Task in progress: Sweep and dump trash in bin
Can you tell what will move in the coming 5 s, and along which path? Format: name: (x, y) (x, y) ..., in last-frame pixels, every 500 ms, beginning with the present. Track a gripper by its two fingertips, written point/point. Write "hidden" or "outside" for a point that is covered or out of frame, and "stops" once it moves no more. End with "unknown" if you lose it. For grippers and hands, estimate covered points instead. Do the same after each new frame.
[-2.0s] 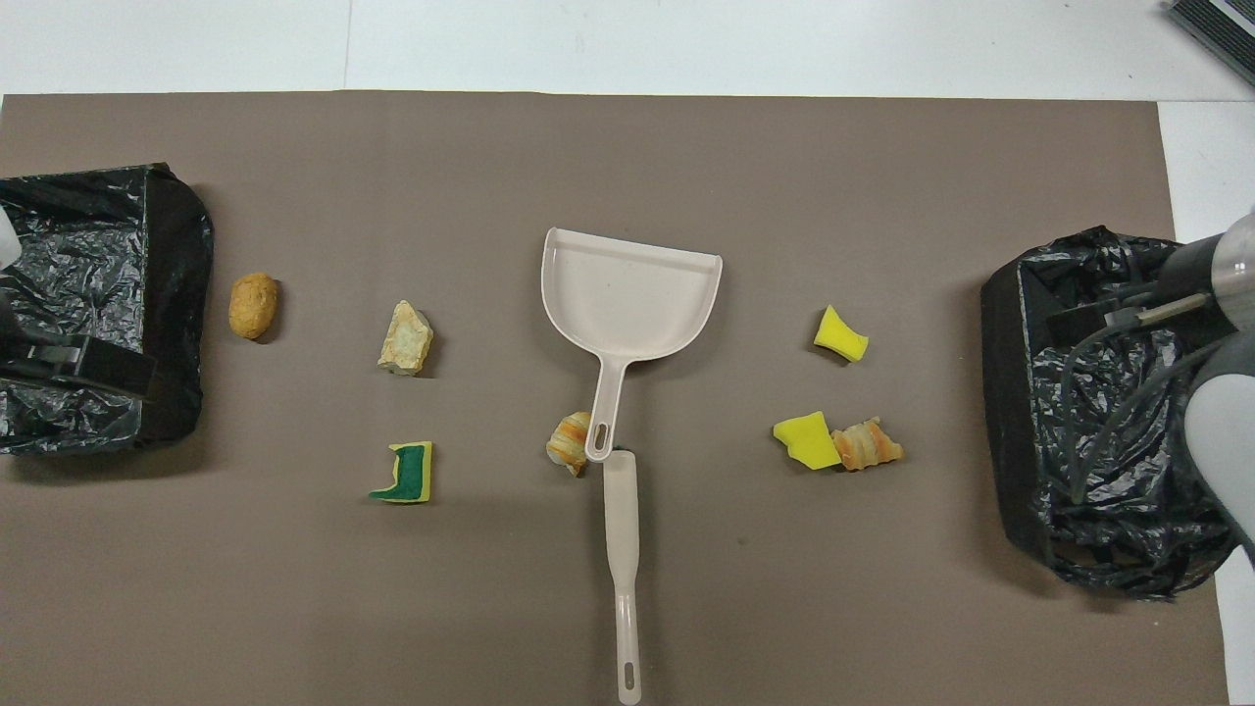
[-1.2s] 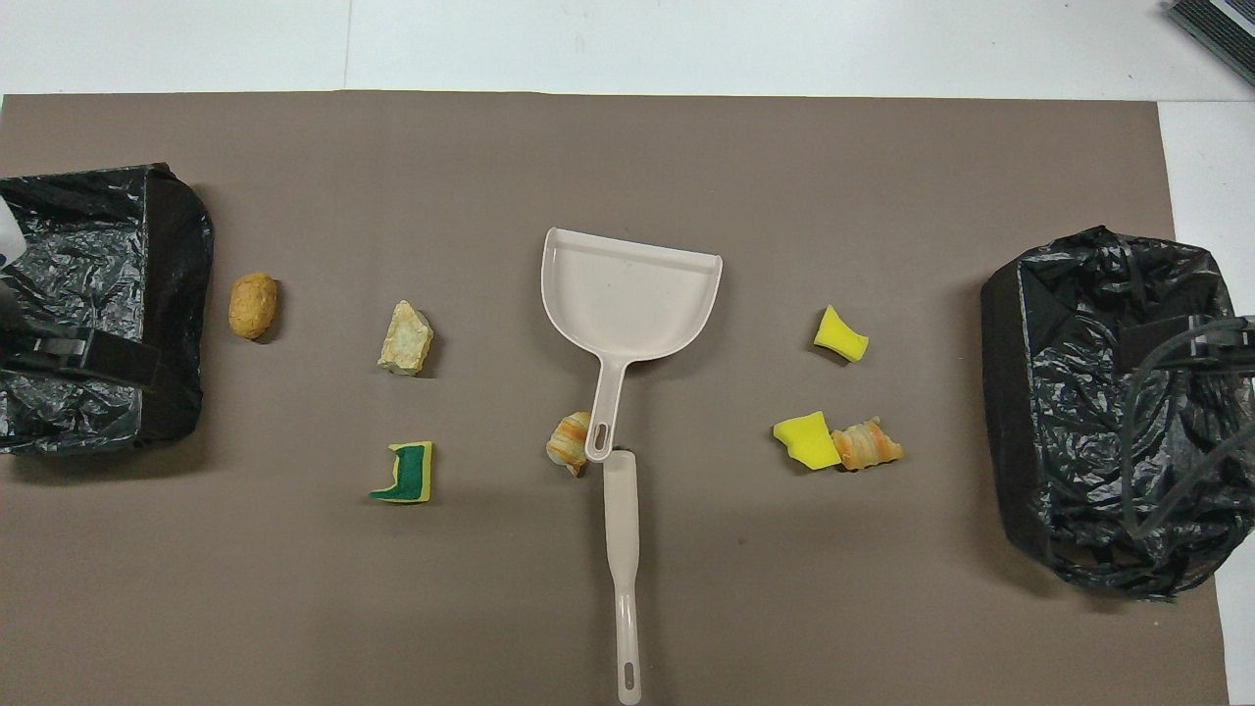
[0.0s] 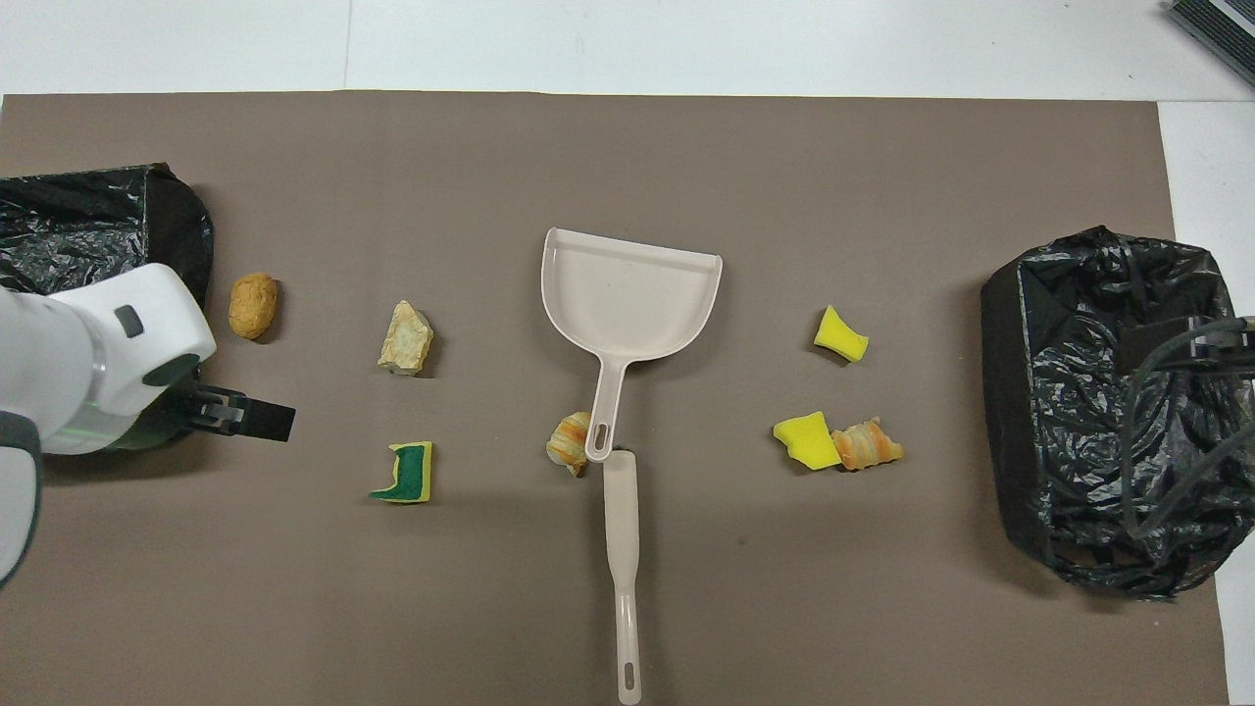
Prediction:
beige hand brush: (622, 569) (622, 569) (622, 569) (622, 569) (622, 571) (622, 574) (564, 577) (438, 544) (324, 455) (211, 409) (181, 363)
robot's left gripper: (280, 419)/(186, 401) (383, 503)/(298, 479) (535, 554)/(456, 527) (646, 600)/(573, 576) (660, 623)/(600, 608) (631, 616)/(610, 612) (587, 647)/(564, 643) (445, 591)/(419, 591) (332, 503)/(306, 505) (211, 457)/(186, 459) (184, 410)/(160, 412)
robot's right gripper: (1240, 364)/(1123, 360) (1239, 366)/(1124, 361) (1251, 380)/(1140, 370) (1250, 380)/(1139, 384) (1247, 383)/(1137, 388) (1246, 386)/(1135, 391) (1141, 356)/(1031, 355) (882, 340)/(790, 325) (685, 396)/(607, 375) (641, 434)/(571, 417) (619, 418)/(590, 411)

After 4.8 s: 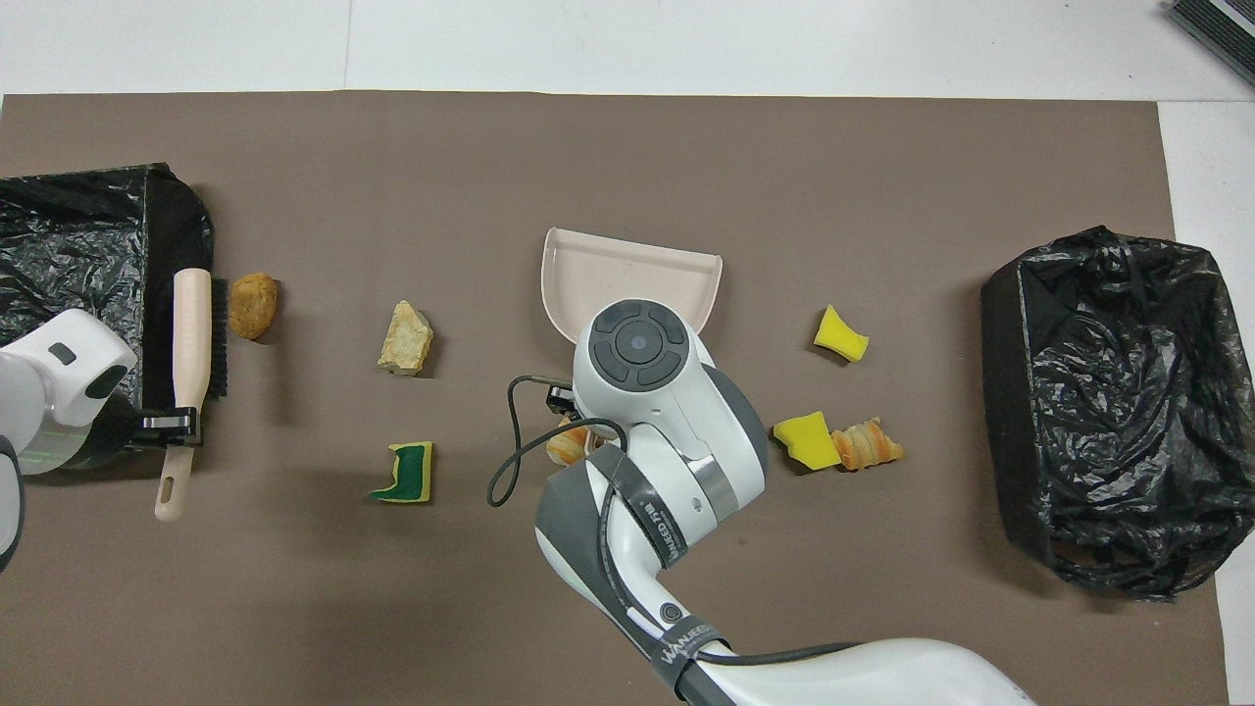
beige dustpan: (630, 318) (635, 314) (665, 292) (696, 336) (711, 390) (706, 411) stops
beige hand brush: (188, 388) (171, 329) (188, 310) (225, 330) (298, 374) (383, 413) (472, 448) (542, 461) (606, 469) (550, 473) (433, 501)
brown oval nugget: (253, 306) (253, 306) (253, 306) (277, 317) (348, 350) (435, 388) (523, 424) (603, 424) (679, 414) (698, 412) (698, 412)
pastry chunk with pale cut side: (406, 339) (406, 339) (406, 339) (406, 339) (418, 342) (472, 356) (559, 384) (607, 391) (644, 392) stops
small striped croissant piece: (573, 443) (573, 443) (573, 443) (573, 443) (573, 443) (573, 443) (579, 450) (627, 458) (683, 463) (696, 465) (696, 465)
robot's left gripper: (191, 434)/(167, 437) (173, 376)/(147, 377) (181, 346)/(156, 345) (208, 366)/(185, 364) (291, 416)/(270, 412) (375, 456)/(355, 450) (460, 489)/(440, 482) (580, 529)/(560, 523) (632, 522)/(610, 519) (575, 521)/(552, 523) (466, 525)/(444, 535)
robot's right gripper: (636, 427)/(581, 413) (626, 414)/(601, 409) (730, 386)/(701, 393) (824, 378)/(813, 403) (835, 366)/(837, 393) (824, 400)/(824, 426) (818, 408)/(816, 434) stops

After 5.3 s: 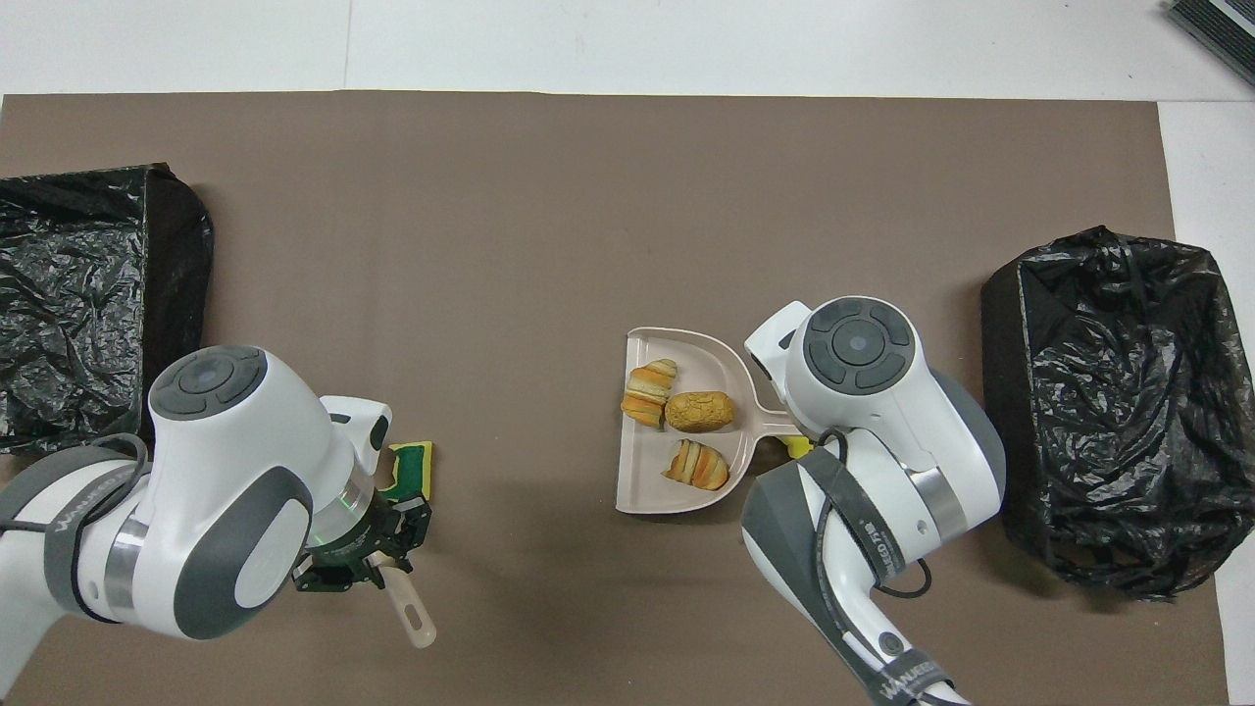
beige hand brush: (367, 541) (395, 556) (444, 527) (526, 510) (611, 521) (581, 512) (562, 502) (583, 518) (611, 541) (591, 539) (579, 539)
green and yellow sponge piece: (406, 473) (425, 462) (479, 440) (565, 434) (643, 453) (624, 451) (620, 453) (625, 451) (647, 454) stops
robot's left gripper: (401, 563)/(379, 577) (417, 606)/(396, 617) (465, 565)/(444, 572) (547, 548)/(527, 553) (636, 561)/(615, 566) (606, 552)/(585, 558) (590, 540)/(569, 547) (601, 551)/(580, 557) (647, 588)/(626, 592) (608, 569)/(588, 575) (605, 577)/(584, 583)

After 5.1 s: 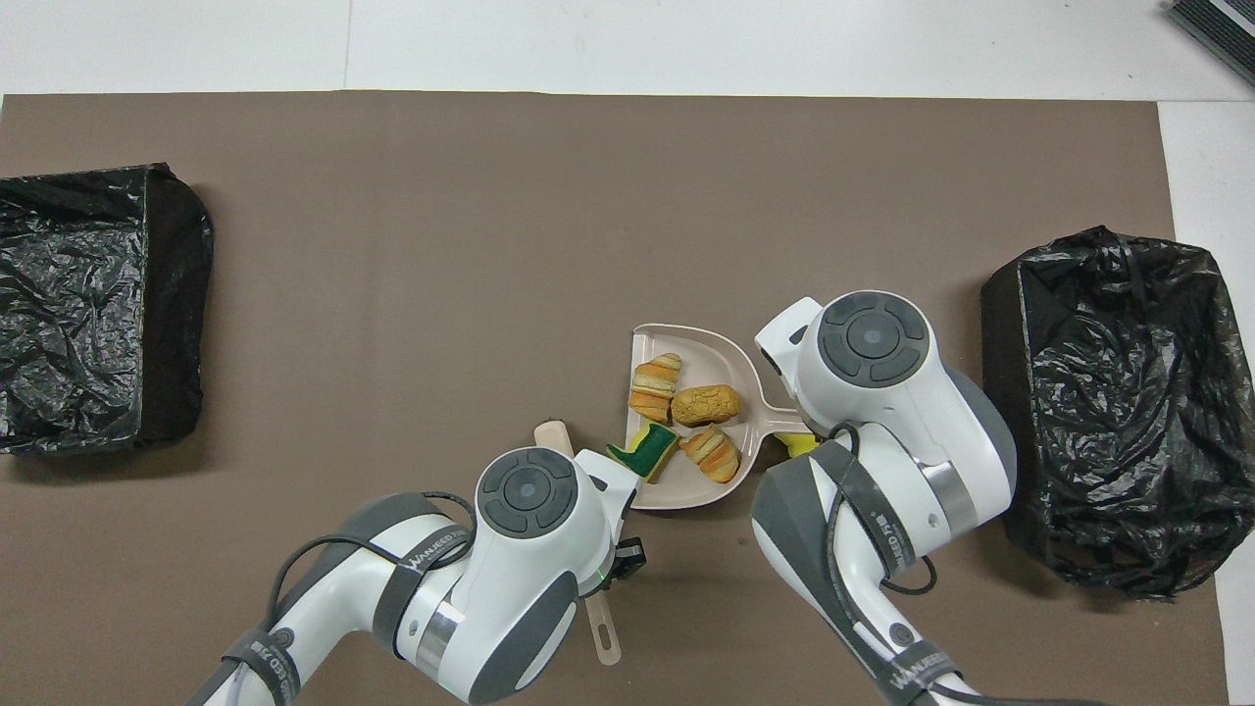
beige dustpan: (712, 416) (742, 364) (909, 318) (1130, 357) (1223, 396) (1233, 411) (1241, 410) (1211, 357) (1026, 266) (804, 218) (632, 256)
beige hand brush: (578, 539) (519, 513) (548, 550) (594, 598) (597, 609) stops
brown oval nugget: (706, 404) (736, 356) (901, 309) (1127, 341) (1209, 369) (1161, 384) (1139, 414) (1152, 426) hidden hidden (1153, 428)
pastry chunk with pale cut side: (655, 386) (682, 331) (841, 277) (1062, 311) (1144, 351) (1102, 363) (1092, 365) (1092, 365) hidden hidden (1092, 365)
small striped croissant piece: (710, 455) (733, 407) (891, 370) (1117, 404) (1205, 429) (1150, 442) (1112, 463) (1112, 463) hidden hidden (1112, 463)
green and yellow sponge piece: (645, 451) (666, 398) (824, 348) (1048, 389) (1122, 430) (1068, 444) (1063, 445) (1063, 445) hidden hidden (1063, 445)
robot's left gripper: (602, 576)/(581, 583) (543, 553)/(521, 560) (565, 597)/(542, 601) (614, 650)/(592, 654) (620, 662)/(598, 666) (616, 664)/(595, 669) (632, 659)/(571, 673) (595, 597)/(516, 627) (468, 481)/(383, 514) (321, 426)/(229, 437) (232, 392)/(128, 391)
robot's right gripper: (826, 409)/(824, 435) (864, 372)/(862, 397) (1047, 318)/(1044, 347) outside outside outside outside outside (1185, 320)/(1159, 351) (881, 323)/(851, 335) (668, 364)/(639, 368)

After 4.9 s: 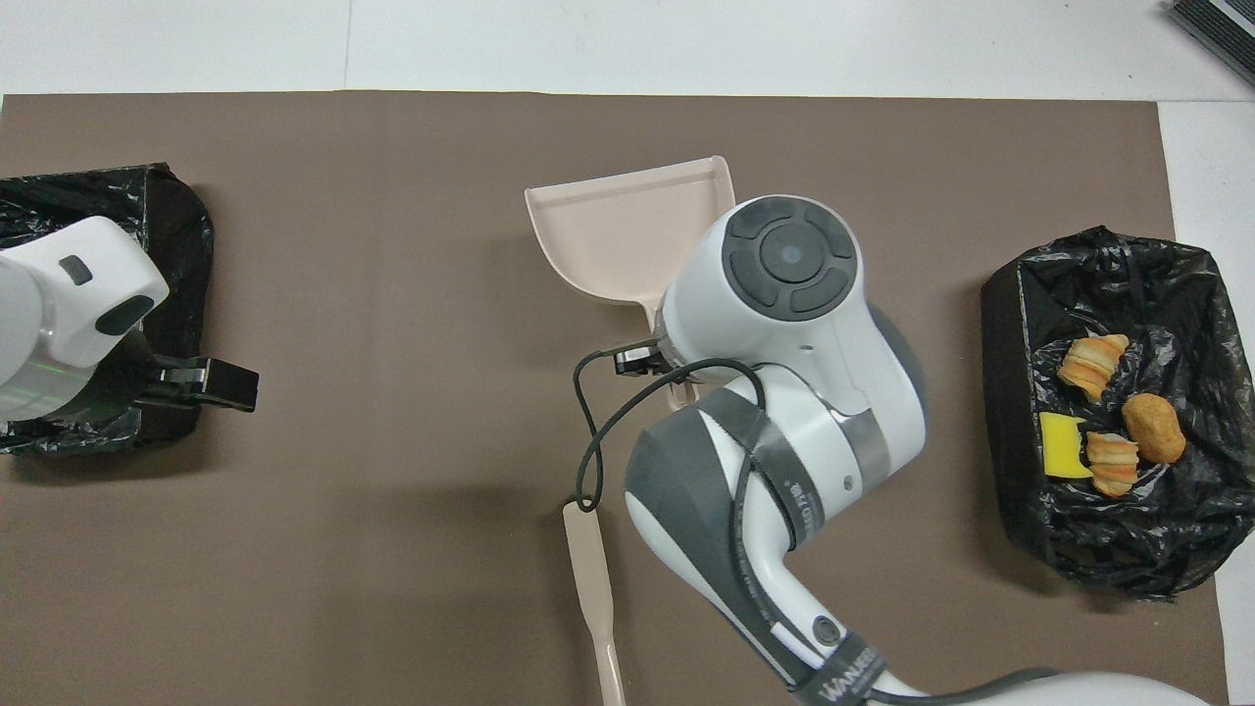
beige dustpan: (637, 251) (595, 291) (602, 303) (602, 304) (602, 304) (602, 304) (602, 304) (602, 304) (602, 304) (601, 298) (567, 265)
beige hand brush: (596, 614) (596, 614) (596, 614) (596, 614) (596, 614) (596, 614) (603, 615) (622, 616) (678, 613) (847, 554) (958, 498)
robot's left gripper: (244, 396)/(142, 395) (175, 355)/(64, 356) (168, 339)/(55, 339) (155, 332)/(40, 333) (235, 318)/(137, 317) (332, 324)/(244, 318) (487, 339)/(407, 331) (603, 381)/(528, 375) (651, 400)/(587, 402) (630, 386)/(597, 388) (542, 352)/(518, 348)
robot's right gripper: (684, 359)/(655, 363) (621, 383)/(595, 384) (623, 394)/(595, 394) (669, 419)/(588, 423) (656, 612)/(571, 628) (660, 690)/outside (642, 690)/(595, 704) (629, 693)/(608, 699) outside (875, 646)/(850, 649) (1029, 572)/(1002, 575)

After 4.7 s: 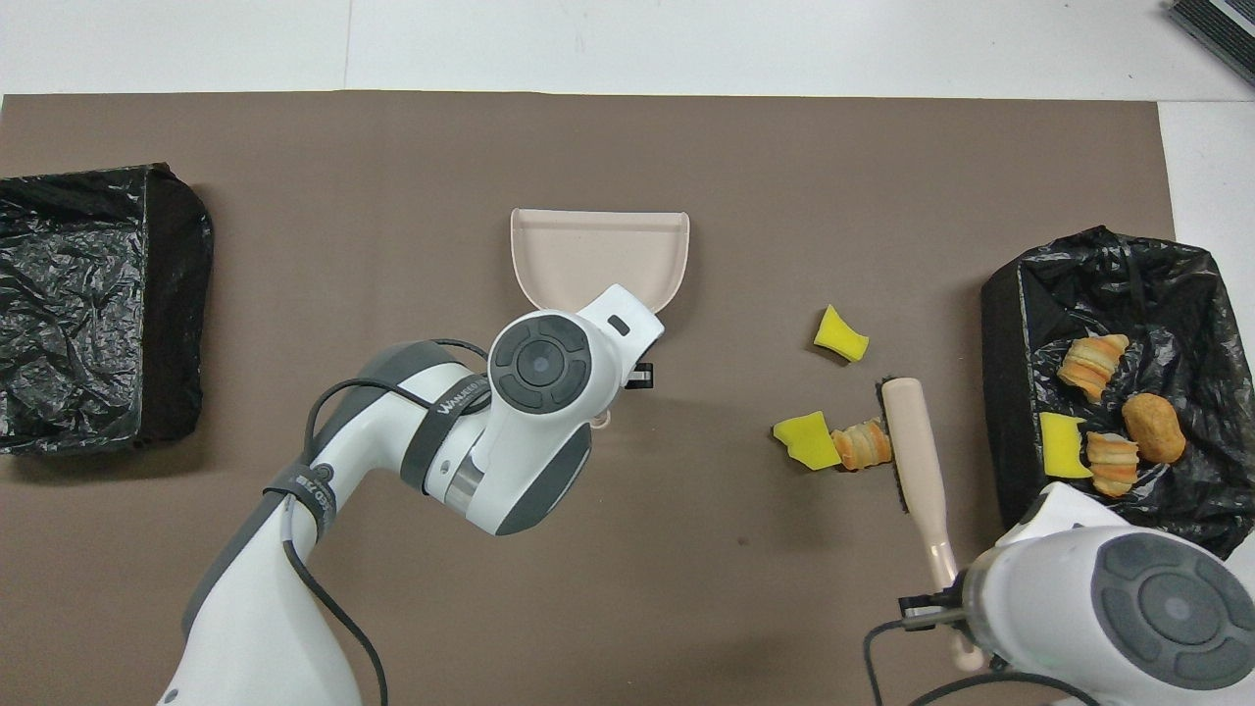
beige dustpan: (600, 294) (543, 243) (553, 316) (571, 388) (598, 414) (610, 422) (615, 422) (621, 418) (620, 403) (612, 389) (616, 392)
beige hand brush: (929, 516) (979, 485) (919, 494) (857, 498) (801, 496) (746, 504) (702, 509) (754, 484) (876, 403) (892, 367) (788, 417)
yellow sponge piece: (806, 439) (806, 439) (781, 433) (751, 423) (708, 406) (667, 384) (648, 371) (642, 366) (633, 351) (617, 337) (619, 342)
long striped croissant piece: (865, 445) (865, 445) (838, 444) (805, 441) (750, 436) (691, 434) (642, 435) (622, 433) (617, 420) stops
small yellow sponge wedge: (839, 335) (839, 335) (839, 335) (839, 335) (839, 335) (839, 335) (839, 335) (839, 335) (839, 335) (820, 341) (738, 374)
robot's left gripper: (610, 375)/(586, 376) (495, 337)/(472, 326) (438, 348)/(427, 326) (459, 420)/(456, 396) (489, 447)/(485, 422) (495, 443)/(492, 419) (504, 444)/(502, 420) (509, 441)/(507, 417) (511, 438)/(507, 415) (499, 427)/(492, 404) (503, 435)/(496, 412)
robot's right gripper: (962, 601)/(936, 604) (1017, 568)/(992, 571) (979, 569)/(957, 572) (884, 574)/(863, 577) (810, 577)/(790, 578) (779, 577)/(759, 579) (694, 581)/(674, 583) (775, 575)/(753, 579) (954, 447)/(933, 456) (955, 417)/(937, 427) (820, 483)/(802, 490)

